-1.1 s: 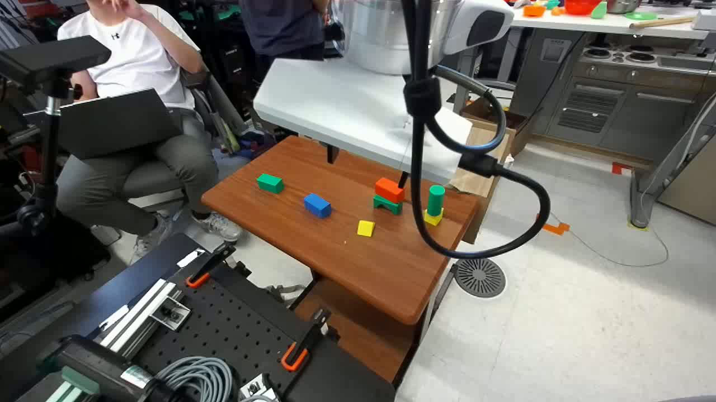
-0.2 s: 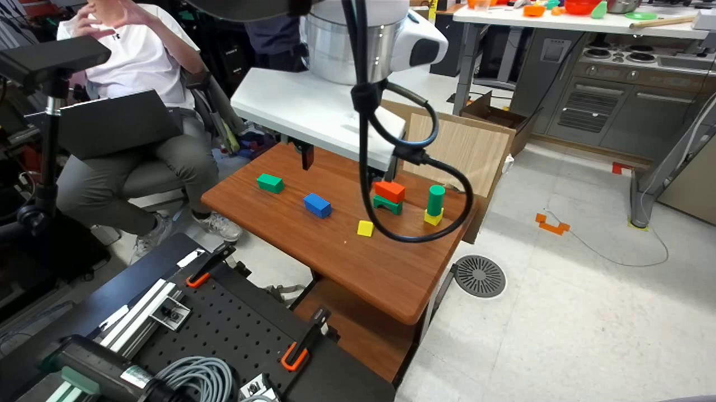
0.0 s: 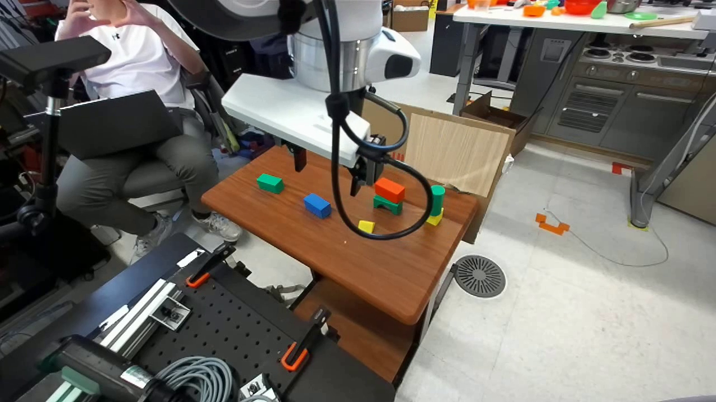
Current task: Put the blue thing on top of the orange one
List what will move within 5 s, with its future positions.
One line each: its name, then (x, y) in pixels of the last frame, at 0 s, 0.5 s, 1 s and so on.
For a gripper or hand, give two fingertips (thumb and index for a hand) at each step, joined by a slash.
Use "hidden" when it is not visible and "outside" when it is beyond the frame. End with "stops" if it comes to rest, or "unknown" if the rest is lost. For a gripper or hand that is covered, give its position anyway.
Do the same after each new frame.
blue block: (318, 205) (318, 205) (318, 205) (318, 205) (318, 205) (318, 205) (318, 205) (320, 205) (323, 204) (327, 202) (348, 191)
human hand on the left: (109, 22)/(88, 3) (98, 23)/(82, 2) (82, 25)/(47, 0) (87, 26)/(50, 0) (93, 27)/(57, 0) (94, 27)/(64, 6) (96, 28)/(70, 11) (93, 27)/(74, 14) (88, 27)/(75, 15) (83, 26)/(77, 15) (87, 29)/(81, 20)
gripper: (354, 191)/(304, 170) (332, 204)/(293, 184) (329, 198)/(294, 180) (327, 205)/(296, 187) (328, 203)/(298, 188) (329, 207)/(301, 193) (331, 207)/(303, 194) (332, 209)/(304, 196) (332, 210)/(313, 202) (338, 209)/(318, 201) (366, 198)/(343, 190)

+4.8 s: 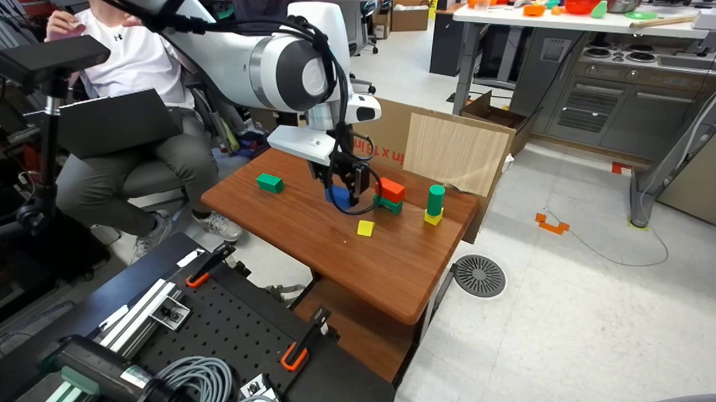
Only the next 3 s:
blue block: (339, 197) (361, 184) (373, 179) (380, 179) (388, 180) stops
human hand on the left: (84, 28)/(77, 19) (91, 31)/(85, 23) (89, 32)/(88, 26) (91, 34)/(91, 26) (92, 35)/(93, 27) (90, 34)/(91, 26) (72, 22)/(69, 10)
human hand on the right: (123, 23)/(125, 11) (125, 21)/(120, 7) (126, 22)/(123, 15) (127, 21)/(124, 12) (128, 19)/(125, 10) (132, 16)/(132, 7) (177, 39)/(179, 29)
gripper: (354, 203)/(333, 195) (378, 191)/(354, 183) (388, 186)/(364, 178) (399, 188)/(376, 181) (403, 187)/(380, 179) (405, 185)/(377, 176) (409, 179)/(376, 169)

